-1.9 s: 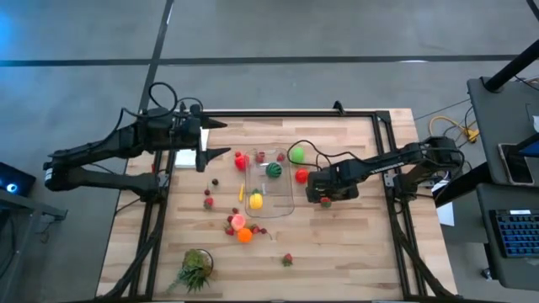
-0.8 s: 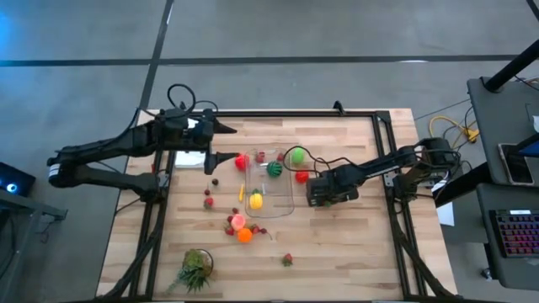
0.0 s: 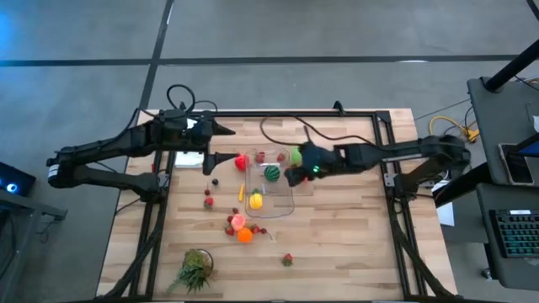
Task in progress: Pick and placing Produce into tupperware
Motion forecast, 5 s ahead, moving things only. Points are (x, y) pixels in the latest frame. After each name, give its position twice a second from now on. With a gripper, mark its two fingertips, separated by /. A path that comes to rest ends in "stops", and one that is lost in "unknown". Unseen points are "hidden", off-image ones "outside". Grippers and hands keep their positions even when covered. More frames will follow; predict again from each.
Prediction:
robot's left gripper: (233, 132)/(235, 151) (231, 142)/(231, 161) (231, 160)/(231, 177) (221, 174)/(229, 184) (204, 186)/(218, 190) (199, 200)/(214, 206) (200, 203)/(216, 209) (203, 201)/(218, 208) (203, 201)/(217, 209) (203, 199)/(217, 207) (205, 200)/(215, 206)
robot's right gripper: (285, 175)/(293, 171) (263, 189)/(271, 185) (259, 199)/(272, 192) (279, 175)/(293, 164) (302, 177)/(316, 164) (306, 179)/(320, 165) (306, 180)/(320, 166) (306, 180)/(319, 166) stops

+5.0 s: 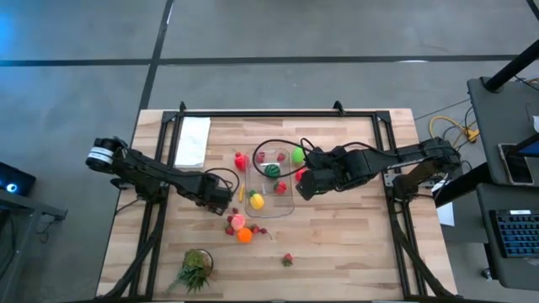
small red strawberry: hidden hidden hidden hidden (271, 191) (275, 208) (263, 212) stops
robot's left gripper: (205, 200)/(215, 206) (208, 201)/(214, 205) (215, 202)/(220, 205) (241, 180)/(246, 183) (262, 182)/(268, 188) (252, 178)/(263, 189) (238, 175)/(248, 186) (234, 176)/(245, 188) (226, 166)/(237, 177) (210, 153)/(221, 164) (206, 148)/(215, 161)
robot's right gripper: (304, 176)/(317, 163) (303, 176)/(317, 163) (304, 176)/(317, 163) (304, 176)/(317, 163) (308, 167)/(322, 154) (321, 172)/(336, 159) (308, 186)/(320, 176) (307, 186)/(316, 173) (306, 186)/(310, 171) (300, 183)/(307, 170) (290, 184)/(297, 171)

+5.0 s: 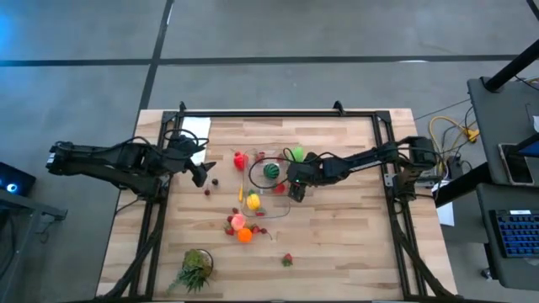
red apple: hidden hidden hidden hidden (265, 169) (253, 180) (250, 175) (253, 168) stops
robot's left gripper: (206, 148)/(215, 160) (206, 151)/(216, 164) (206, 151)/(216, 164) (206, 152)/(216, 165) (207, 153)/(217, 166) (208, 155)/(218, 168) (208, 155)/(218, 168) (211, 151)/(222, 164) (217, 146)/(228, 156) (227, 151)/(232, 165) (230, 148)/(235, 162)
robot's right gripper: (291, 184)/(298, 171) (297, 186)/(305, 173) (298, 185)/(305, 174) (288, 177)/(297, 167) (261, 179)/(268, 169) (255, 176)/(266, 163) (292, 151)/(308, 144) (295, 147)/(310, 139) (300, 136)/(314, 127) (305, 122)/(319, 113) (305, 120)/(318, 109)

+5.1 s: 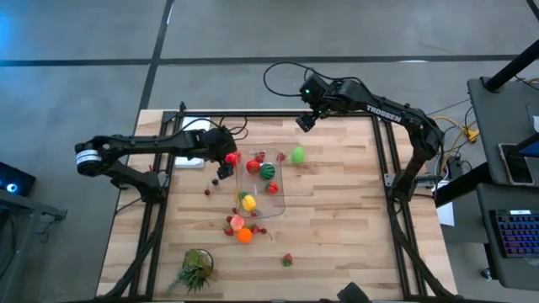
red pomegranate: (231, 160) (231, 160) (231, 160) (232, 161) (235, 159) (239, 156) (243, 153) (253, 160) (259, 164) (257, 180) (255, 190)
robot's left gripper: (230, 149)/(235, 163) (230, 152)/(234, 167) (232, 154)/(236, 168) (233, 153)/(236, 167) (233, 154)/(236, 166) (220, 135)/(225, 148) (242, 145)/(246, 156) (256, 160)/(257, 169) (261, 165)/(263, 171) (260, 166)/(263, 173) (261, 169)/(264, 177)

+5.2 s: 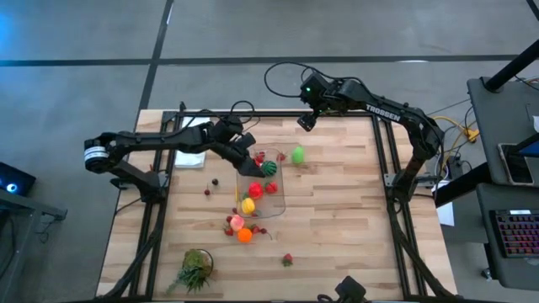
green pear: (297, 156) (297, 156) (297, 156) (297, 156) (297, 156) (301, 156) (303, 157) (303, 157) (299, 149) (288, 143) (272, 154)
robot's left gripper: (260, 168)/(263, 174) (239, 148)/(246, 158) (223, 143)/(234, 153) (221, 146)/(232, 157) (218, 141)/(228, 153) (218, 140)/(228, 153) (217, 140)/(227, 153) (217, 139)/(227, 152) (217, 139)/(227, 152) (210, 137)/(222, 148) (201, 145)/(216, 153)
robot's right gripper: (305, 118)/(316, 105) (307, 122)/(318, 109) (300, 122)/(313, 113) (301, 145)/(315, 140) (294, 153)/(308, 150) (293, 151)/(308, 148) (293, 157)/(307, 155) (294, 158)/(306, 155) (291, 152)/(301, 150) (276, 140)/(284, 136) (267, 159)/(273, 153)

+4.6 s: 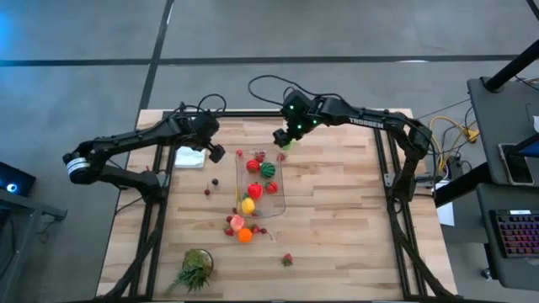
clear plastic container: (260, 183) (260, 183) (260, 183) (260, 183) (260, 183) (260, 183) (277, 188) (277, 188) (276, 194) (276, 201) (275, 205)
small striped watermelon: (268, 170) (268, 170) (269, 169) (269, 169) (269, 170) (269, 170) (290, 173) (290, 177) (289, 183) (288, 189) (288, 193)
yellow toy pineapple: (248, 205) (248, 205) (248, 206) (248, 206) (248, 206) (248, 206) (262, 209) (262, 209) (261, 215) (261, 220) (260, 224)
large red strawberry: (270, 187) (270, 187) (271, 187) (272, 187) (272, 187) (272, 187) (290, 192) (289, 193) (289, 199) (289, 204) (289, 208)
small red strawberry: (255, 214) (255, 214) (256, 214) (256, 214) (256, 214) (256, 214) (271, 217) (271, 217) (271, 224) (270, 230) (269, 234)
red apple: (253, 166) (253, 166) (252, 166) (252, 166) (253, 166) (253, 166) (275, 171) (273, 171) (272, 177) (272, 183) (271, 187)
red pomegranate: (255, 190) (255, 190) (256, 192) (257, 194) (256, 194) (256, 194) (276, 198) (272, 198) (272, 204) (272, 211) (272, 215)
green pear: (286, 142) (269, 157) (260, 170) (255, 178) (254, 178) (254, 178) (273, 184) (272, 184) (272, 190) (271, 197) (271, 200)
robot's left gripper: (207, 138)/(220, 149) (199, 146)/(214, 154) (198, 156)/(210, 167) (200, 166)/(210, 179) (219, 157)/(229, 168) (230, 159)/(240, 170) (248, 164)/(256, 177) (245, 163)/(253, 176) (247, 165)/(255, 178) (238, 165)/(245, 178) (229, 149)/(238, 163)
robot's right gripper: (275, 143)/(282, 139) (265, 163)/(270, 156) (256, 164)/(262, 154) (252, 158)/(267, 151) (283, 146)/(299, 143) (283, 144)/(299, 139) (289, 139)/(305, 135) (282, 152)/(298, 149) (280, 164)/(294, 159) (280, 151)/(296, 149) (277, 154)/(292, 152)

